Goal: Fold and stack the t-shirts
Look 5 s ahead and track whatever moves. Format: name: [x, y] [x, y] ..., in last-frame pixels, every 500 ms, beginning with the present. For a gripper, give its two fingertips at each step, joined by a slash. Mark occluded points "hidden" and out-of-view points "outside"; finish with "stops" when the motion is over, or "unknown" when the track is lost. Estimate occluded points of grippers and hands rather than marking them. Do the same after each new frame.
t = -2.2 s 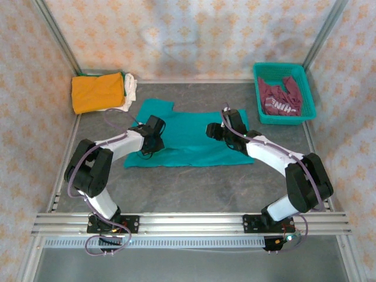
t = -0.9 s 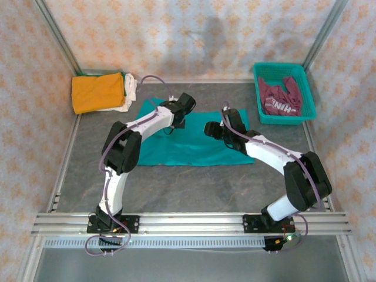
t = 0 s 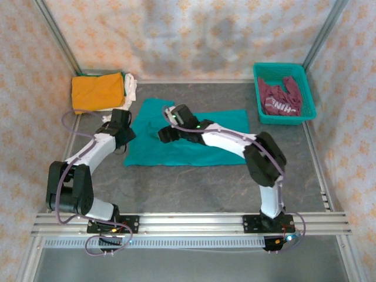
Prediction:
teal t-shirt: [186, 136] [186, 136] [187, 135] [188, 134] [188, 133] [188, 133] [188, 133] [188, 133] [185, 134] [181, 135] [178, 136]
robot's left gripper: [121, 138]/[128, 133] [120, 149]/[127, 144] [122, 153]/[129, 148] [120, 154]/[126, 150] [111, 156]/[117, 152] [125, 141]/[128, 139] [122, 159]/[123, 158] [117, 155]/[119, 154] [131, 146]/[133, 145] [118, 161]/[120, 159] [131, 141]/[133, 140]
robot's right gripper: [162, 134]/[174, 128] [158, 136]/[167, 129] [167, 129]/[168, 128] [169, 126]/[177, 123] [176, 118]/[185, 117] [184, 123]/[184, 123] [221, 145]/[221, 145] [243, 150]/[243, 150] [240, 151]/[240, 151] [233, 146]/[235, 147] [236, 132]/[242, 135]

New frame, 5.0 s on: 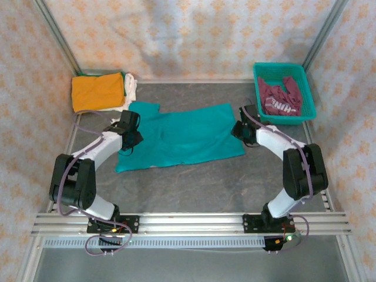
robot's left gripper: [131, 141]/[133, 140] [136, 140]/[139, 139] [156, 132]/[163, 133] [155, 132]/[162, 132] [153, 130]/[153, 130] [149, 126]/[149, 126] [141, 124]/[145, 125] [127, 127]/[139, 127] [123, 145]/[134, 143] [121, 154]/[130, 150] [120, 145]/[130, 142]
robot's right gripper: [236, 132]/[242, 135] [233, 134]/[239, 137] [230, 128]/[236, 131] [230, 128]/[237, 131] [231, 129]/[237, 131] [233, 137]/[236, 139] [234, 137]/[236, 139] [232, 136]/[236, 138] [226, 138]/[229, 139] [233, 145]/[234, 146] [233, 147]/[236, 149]

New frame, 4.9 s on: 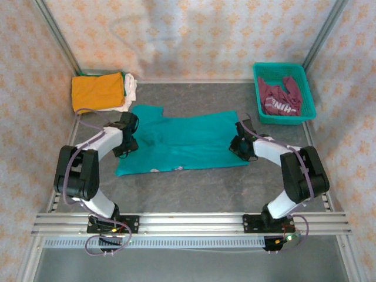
robot's left gripper: [120, 152]/[130, 149] [139, 136]/[150, 134] [152, 130]/[153, 129] [153, 128]/[163, 126] [155, 130]/[158, 129] [151, 134]/[158, 133] [168, 126]/[168, 126] [159, 127]/[169, 127] [118, 152]/[126, 149] [123, 153]/[125, 153] [122, 156]/[122, 156]
robot's right gripper: [233, 149]/[236, 151] [229, 137]/[233, 140] [228, 137]/[233, 140] [228, 137]/[234, 140] [228, 136]/[234, 140] [227, 135]/[234, 139] [227, 135]/[234, 139] [226, 136]/[233, 139] [226, 136]/[234, 140] [226, 136]/[234, 140] [227, 142]/[234, 145]

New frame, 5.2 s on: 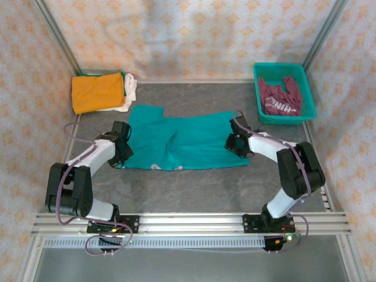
teal t-shirt: [181, 140] [180, 143] [180, 144] [181, 145] stops
robot's left gripper: [120, 158]/[121, 158] [114, 170]/[114, 170] [105, 179]/[112, 173] [129, 147]/[136, 144] [129, 153]/[135, 150] [131, 123]/[140, 119] [132, 115]/[143, 112] [138, 114]/[141, 114] [139, 110]/[139, 110] [141, 108]/[141, 108] [142, 109]/[142, 109]
robot's right gripper: [229, 147]/[235, 149] [235, 147]/[237, 149] [235, 147]/[239, 151] [223, 142]/[227, 144] [230, 147]/[234, 150] [229, 140]/[235, 145] [225, 111]/[232, 115] [228, 113]/[236, 118] [228, 114]/[236, 118] [232, 110]/[243, 114] [230, 112]/[240, 115]

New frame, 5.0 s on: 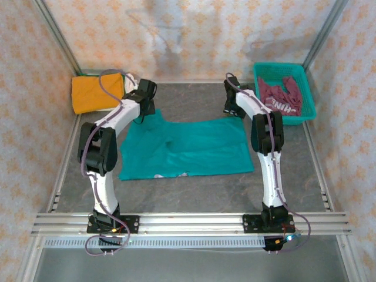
teal t-shirt: [183, 146] [182, 143] [182, 140] [181, 140] [179, 134] [177, 129] [177, 130] [177, 131] [177, 134] [177, 136] [177, 137]
robot's left gripper: [142, 109]/[143, 109] [139, 106]/[139, 106] [141, 95]/[141, 95] [138, 95]/[138, 95] [136, 92]/[136, 92] [136, 86]/[136, 86] [131, 94]/[131, 94] [126, 102]/[126, 102] [122, 111]/[122, 111] [112, 130]/[120, 128] [133, 113]/[143, 112]
robot's right gripper: [230, 112]/[240, 115] [235, 113]/[235, 113] [235, 111]/[243, 113] [236, 113]/[244, 115] [237, 112]/[237, 112] [236, 103]/[236, 103] [239, 104]/[239, 104] [242, 109]/[242, 109] [244, 114]/[244, 114] [241, 127]/[246, 129] [229, 116]/[236, 119]

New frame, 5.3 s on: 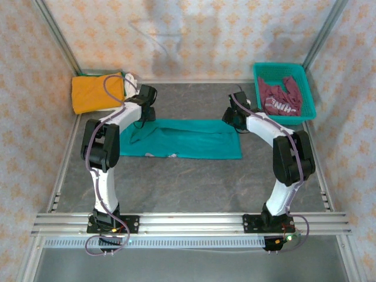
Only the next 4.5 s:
teal t-shirt: [177, 138] [177, 138] [177, 139] [178, 140] [178, 142] [180, 143] [178, 146] [175, 149] [174, 149] [178, 141]
robot's left gripper: [139, 116]/[148, 116] [142, 121]/[142, 121] [145, 124]/[145, 124] [153, 143]/[156, 143] [138, 129]/[144, 128] [129, 134]/[134, 133] [148, 113]/[152, 112] [165, 97]/[169, 97] [138, 107]/[142, 106] [153, 107]/[155, 107]
robot's right gripper: [227, 118]/[234, 121] [227, 118]/[234, 121] [227, 118]/[234, 122] [226, 118]/[233, 121] [224, 116]/[228, 117] [225, 126]/[226, 126] [225, 153]/[226, 154] [196, 162]/[201, 162] [188, 143]/[191, 143] [204, 130]/[210, 131]

